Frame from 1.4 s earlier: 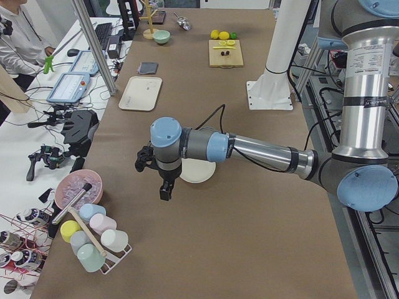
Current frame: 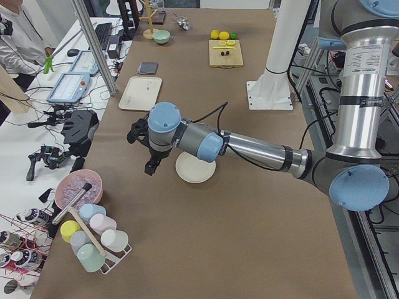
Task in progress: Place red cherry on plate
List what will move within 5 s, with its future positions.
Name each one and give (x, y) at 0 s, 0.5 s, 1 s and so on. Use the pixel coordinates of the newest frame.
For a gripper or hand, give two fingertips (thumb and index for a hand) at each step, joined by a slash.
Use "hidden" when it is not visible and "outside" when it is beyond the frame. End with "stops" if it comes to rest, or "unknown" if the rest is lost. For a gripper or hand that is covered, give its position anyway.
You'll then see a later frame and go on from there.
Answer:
round cream plate: (196, 166) (196, 166) (196, 165) (196, 164) (196, 164) (196, 164) (199, 165) (202, 165) (204, 150) (205, 127) (207, 103)
robot's left gripper: (152, 171)/(165, 152) (157, 172)/(167, 153) (162, 182)/(170, 164) (167, 195)/(174, 178) (175, 191)/(181, 177) (181, 186)/(185, 176) (189, 187)/(193, 179) (193, 183)/(194, 182) (196, 167)/(196, 166) (197, 137)/(197, 136) (201, 113)/(201, 112)
robot's right gripper: outside (201, 2)/outside (199, 13)/(200, 9) (199, 18)/(200, 14) stops

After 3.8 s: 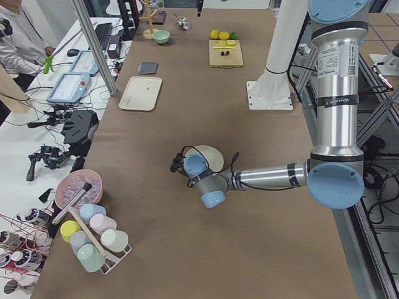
round cream plate: (204, 161) (205, 138) (206, 114) (207, 93) (208, 92) stops
robot's left gripper: (195, 178)/(195, 177) (196, 151)/(196, 150) (198, 124)/(199, 123) (205, 106)/(205, 105) (208, 101)/(208, 101) (208, 101)/(208, 101) (208, 102)/(209, 99) (199, 98)/(200, 84) (174, 98)/(178, 85) (150, 123)/(161, 108) (149, 145)/(160, 129)
robot's right gripper: (199, 18)/(200, 14) (199, 18)/(200, 14) (199, 18)/(200, 14) (199, 18)/(200, 14) (199, 19)/(200, 14) (200, 19)/(200, 14) (200, 19)/(200, 14) (200, 20)/(201, 16) (205, 31)/(207, 27) (213, 46)/(215, 40) (220, 52)/(221, 45)

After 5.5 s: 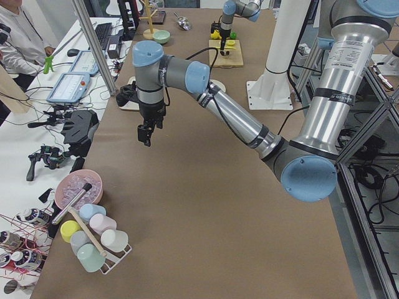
dark red cherry: (223, 54) (223, 54) (223, 54) (222, 55) (221, 57) (218, 62) (216, 66) hidden hidden (209, 88) (208, 91)
dark red cherry: (228, 53) (228, 53) (228, 53) (227, 54) (226, 57) (223, 62) (217, 72) (211, 84) (213, 88) (214, 91) (214, 92)
hand on the left: outside outside outside outside outside outside outside outside outside (17, 15)/(22, 16) (10, 8)/(15, 8)
hand on the right: (49, 52)/(54, 51) (49, 52)/(54, 51) (49, 52)/(54, 51) (49, 52)/(54, 51) (49, 52)/(54, 51) (49, 52)/(54, 51) (49, 52)/(54, 51) (48, 51)/(54, 50) (38, 28)/(43, 27) (30, 10)/(34, 9) (24, 6)/(27, 3)
robot's left gripper: (148, 145)/(159, 129) (152, 147)/(162, 130) (152, 148)/(162, 131) (152, 148)/(162, 131) (153, 149)/(163, 132) (153, 149)/(163, 132) (153, 150)/(163, 132) (153, 150)/(163, 132) (153, 149)/(163, 132) (154, 156)/(163, 138) (160, 173)/(167, 154)
robot's right gripper: (222, 55)/(223, 49) (223, 57)/(224, 52) (222, 58)/(223, 53) (222, 57)/(223, 55) (222, 58)/(222, 56) (219, 64)/(219, 61) (212, 74)/(213, 72) (204, 86)/(205, 83) (206, 92)/(208, 89) (205, 92)/(208, 86) (197, 72)/(200, 65)

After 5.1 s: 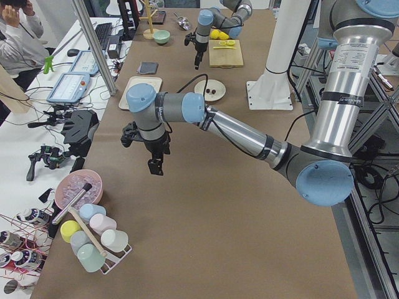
hand on the left: (9, 7)/(14, 7) (26, 15)/(30, 15) (39, 24)/(43, 24) (50, 32)/(55, 34) (54, 41)/(59, 42) stops
hand on the right: (24, 5)/(26, 2) (38, 15)/(41, 12) (42, 21)/(47, 19) (46, 27)/(51, 27) (51, 40)/(56, 40) outside outside outside outside outside outside
robot's left gripper: (161, 176)/(168, 157) (163, 186)/(168, 166) (163, 187)/(168, 167) (164, 190)/(168, 169) (167, 194)/(171, 172) (173, 205)/(176, 183) (185, 227)/(187, 204) (187, 234)/(189, 210) stops
robot's right gripper: (196, 68)/(199, 61) (188, 32)/(188, 25) (195, 5)/outside outside outside outside outside (207, 1)/outside (208, 5)/(209, 0) stops

